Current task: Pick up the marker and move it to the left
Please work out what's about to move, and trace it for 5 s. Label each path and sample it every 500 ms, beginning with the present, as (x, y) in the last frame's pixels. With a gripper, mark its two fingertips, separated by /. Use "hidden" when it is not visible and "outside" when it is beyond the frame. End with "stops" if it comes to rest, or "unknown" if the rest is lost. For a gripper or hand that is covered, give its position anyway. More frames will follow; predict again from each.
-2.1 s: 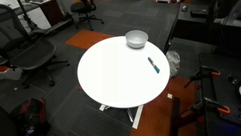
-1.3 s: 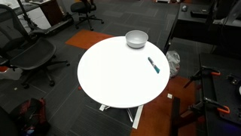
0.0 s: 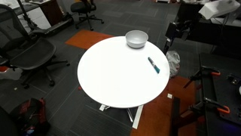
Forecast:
teal marker: (154, 65) (154, 65) (154, 65) (154, 65) (154, 65) (154, 65) (154, 65) (153, 65) (152, 63) (148, 57) (139, 49)
gripper: (183, 40)/(170, 45) (179, 49)/(164, 54) (175, 51)/(161, 55) (170, 54)/(156, 58) (165, 56)/(152, 59) (160, 58)/(148, 62) (159, 60)/(147, 64) (156, 64)/(149, 66) (154, 65)/(151, 66) (149, 56)/(147, 57) (140, 47)/(137, 48)

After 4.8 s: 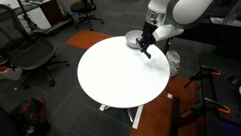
teal marker: (143, 50) (133, 46) (122, 47) (114, 54) (109, 62) (108, 67) (107, 71) (108, 76) (108, 79) stops
gripper: (144, 50)/(142, 51) (133, 46)/(131, 47) (123, 47)/(121, 48) (115, 55)/(112, 56) (111, 62)/(108, 64) (109, 68)/(107, 69) (109, 71)/(106, 72) (109, 74)/(106, 76) (113, 71)/(103, 76) (114, 62)/(101, 69) (119, 52)/(106, 59)

